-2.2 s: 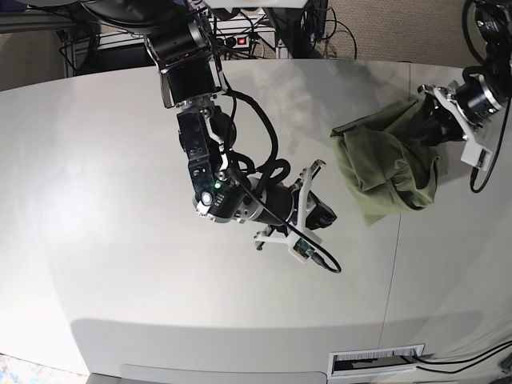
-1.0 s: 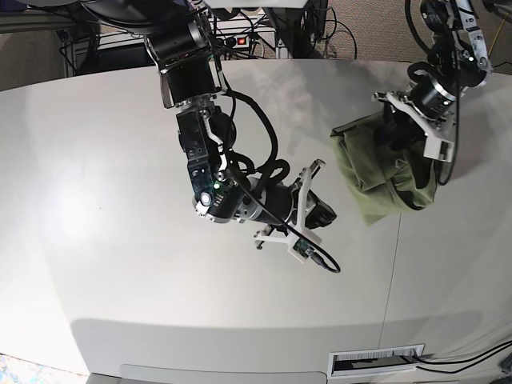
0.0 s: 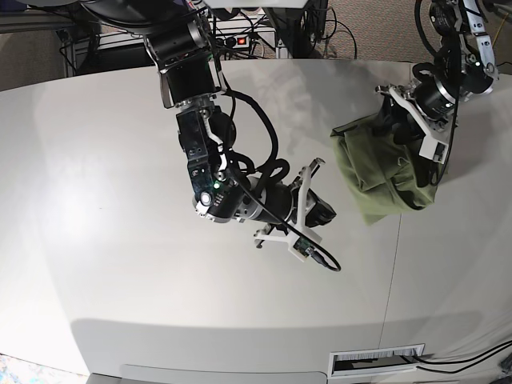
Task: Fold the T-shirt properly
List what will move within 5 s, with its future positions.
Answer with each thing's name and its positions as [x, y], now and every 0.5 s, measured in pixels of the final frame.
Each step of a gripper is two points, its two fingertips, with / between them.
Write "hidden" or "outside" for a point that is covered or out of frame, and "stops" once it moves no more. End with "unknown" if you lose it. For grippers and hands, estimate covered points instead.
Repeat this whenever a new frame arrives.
olive green T-shirt: [390, 160] [390, 160] [390, 160] [391, 160] [399, 162] [408, 157] [418, 151] [423, 147] [423, 149] stops
robot's left gripper: [394, 143]/[374, 137] [409, 140]/[389, 136] [409, 156]/[391, 154] [413, 152]/[412, 152] [450, 167]/[449, 166] [473, 163]/[472, 163] [485, 118]/[468, 114] [485, 153]/[480, 152] [433, 130]/[432, 130] [399, 94]/[398, 94] [424, 103]/[423, 103]
robot's right gripper: [325, 206]/[323, 209] [325, 206]/[323, 209] [325, 206]/[323, 209] [325, 206]/[323, 209] [325, 206]/[323, 209] [325, 206]/[323, 209] [327, 208]/[324, 211] [331, 220]/[331, 221] [354, 226]/[354, 227] [355, 231]/[354, 231] [354, 232]/[354, 233]

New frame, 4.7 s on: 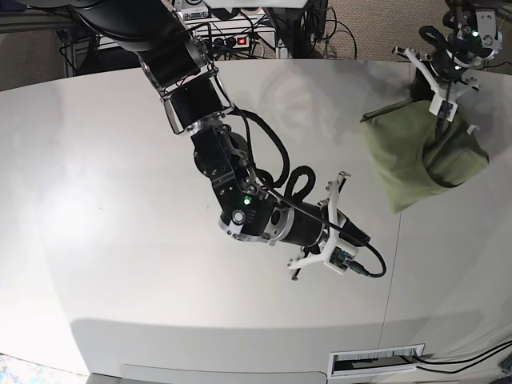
olive green T-shirt: [422, 151] [426, 152] [427, 156] [427, 161] [428, 165] [390, 184] [356, 199] [325, 203] [308, 205] stops
robot's left gripper: [414, 99]/[413, 99] [435, 108]/[435, 107] [448, 148]/[447, 148] [452, 137]/[451, 136] [471, 134]/[470, 133] [456, 170]/[455, 170] [398, 202]/[397, 202] [354, 222]/[353, 221] [344, 238]/[344, 238] [425, 236]/[425, 236] [426, 195]/[425, 195]
robot's right gripper: [358, 233]/[358, 234] [353, 233]/[352, 233] [346, 233]/[346, 233] [310, 255]/[310, 256] [310, 253]/[310, 253] [308, 247]/[308, 247] [295, 250]/[294, 251] [271, 254]/[270, 254] [267, 255]/[267, 255] [223, 245]/[223, 245] [189, 211]/[188, 211]

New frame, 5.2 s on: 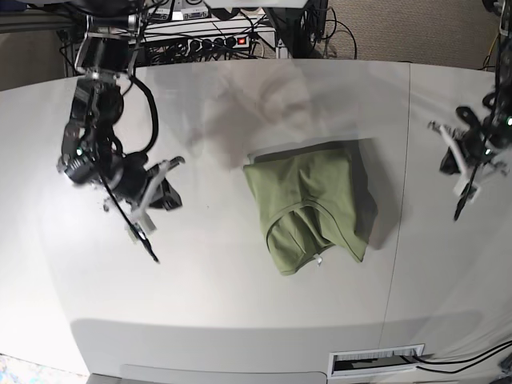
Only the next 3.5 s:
robot's left gripper: [442, 174]/[441, 173] [463, 102]/[463, 102] [443, 41]/[442, 41] [441, 12]/[440, 12] outside outside outside outside
robot's right gripper: [176, 195]/[176, 195] [171, 130]/[171, 131] [177, 67]/[177, 67] [154, 18]/[153, 18] outside outside [189, 7]/[189, 7] [181, 9]/[180, 9]

